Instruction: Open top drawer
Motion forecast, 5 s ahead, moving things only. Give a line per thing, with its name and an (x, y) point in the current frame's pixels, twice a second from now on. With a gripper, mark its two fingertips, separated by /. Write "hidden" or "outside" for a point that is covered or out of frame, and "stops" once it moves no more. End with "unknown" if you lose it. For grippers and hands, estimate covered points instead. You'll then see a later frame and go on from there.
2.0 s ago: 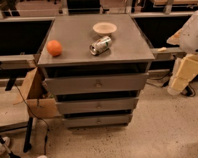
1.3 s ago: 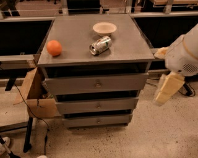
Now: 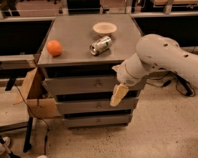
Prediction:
gray drawer with metal knob: (97, 81) (97, 81) (97, 81) (97, 81) (97, 81) (97, 81) (97, 81) (97, 83) (97, 85) (97, 86) (97, 86)
robot gripper with yellow fingers: (113, 68)/(113, 105) (107, 67)/(110, 104) (105, 69)/(108, 101) (106, 68)/(108, 99) (107, 68)/(108, 98) (108, 68)/(108, 97) (108, 71)/(109, 96) (111, 77)/(111, 90) (113, 81)/(113, 90) (113, 83)/(114, 93) (113, 83)/(114, 96)

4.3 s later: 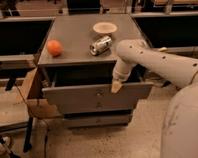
gray drawer with metal knob: (97, 86) (97, 86) (97, 87) (97, 87) (97, 88) (98, 89) (98, 91) stops
robot gripper with yellow fingers: (113, 83)/(114, 92) (113, 83)/(114, 95) (112, 84)/(114, 98) (109, 85)/(111, 98) (106, 87)/(108, 98) (104, 90)/(106, 99) (105, 94)/(106, 102) (105, 95)/(106, 103) (106, 93)/(109, 105) (108, 89)/(113, 108) (108, 80)/(118, 114)

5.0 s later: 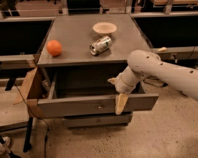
robot gripper with yellow fingers: (108, 80)/(118, 114) (112, 83)/(120, 116) (115, 86)/(123, 118) (119, 92)/(124, 116) (121, 96)/(124, 112) (123, 98)/(125, 110) (123, 98)/(125, 111) (123, 99)/(125, 111) (123, 99)/(125, 111) (123, 96)/(131, 120) (121, 92)/(134, 123)

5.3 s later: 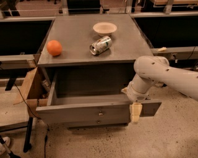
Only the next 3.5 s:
gray drawer with metal knob: (98, 95) (98, 95) (99, 96) (99, 98) (99, 100) (99, 102) stops
robot gripper with yellow fingers: (121, 90)/(134, 123) (123, 95)/(137, 129) (124, 100)/(135, 129) (125, 106)/(131, 126) (126, 110)/(131, 126) (127, 114)/(130, 127) (127, 115)/(131, 128) (128, 116)/(131, 129)

